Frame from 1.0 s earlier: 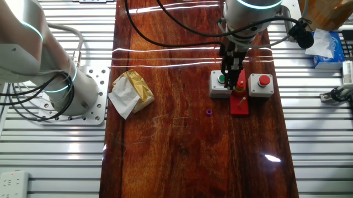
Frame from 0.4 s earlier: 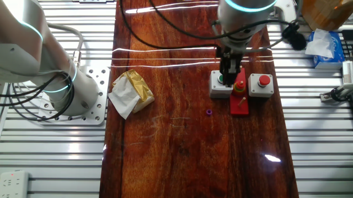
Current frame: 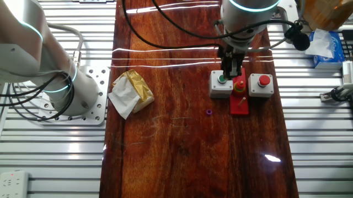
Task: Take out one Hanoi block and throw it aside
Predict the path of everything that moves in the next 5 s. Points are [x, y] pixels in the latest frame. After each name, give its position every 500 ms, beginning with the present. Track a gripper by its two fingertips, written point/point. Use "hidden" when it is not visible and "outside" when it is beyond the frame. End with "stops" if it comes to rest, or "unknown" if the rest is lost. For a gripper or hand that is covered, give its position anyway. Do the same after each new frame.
gripper: [226, 67]/[226, 78] [228, 76]/[228, 76] [255, 76]/[255, 76] [254, 77]/[254, 77] [253, 75]/[253, 75] [247, 78]/[247, 78] [244, 79]/[244, 79] [243, 78]/[243, 83] [242, 77]/[242, 87] [238, 79]/[238, 90] [238, 79]/[238, 90]

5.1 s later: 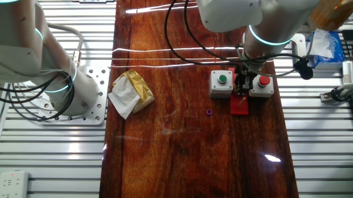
small red Hanoi ring: hidden hidden hidden hidden [243, 83] [241, 82] hidden hidden [213, 107] stops
gripper: [238, 79]/[238, 90] [238, 80]/[238, 90] [238, 82]/[238, 87] [239, 80]/[239, 86] [240, 74]/[240, 80] [235, 78]/[235, 84] [223, 95]/[223, 101] [221, 95]/[221, 102] [221, 90]/[221, 107] [221, 85]/[222, 111] [221, 85]/[222, 111]

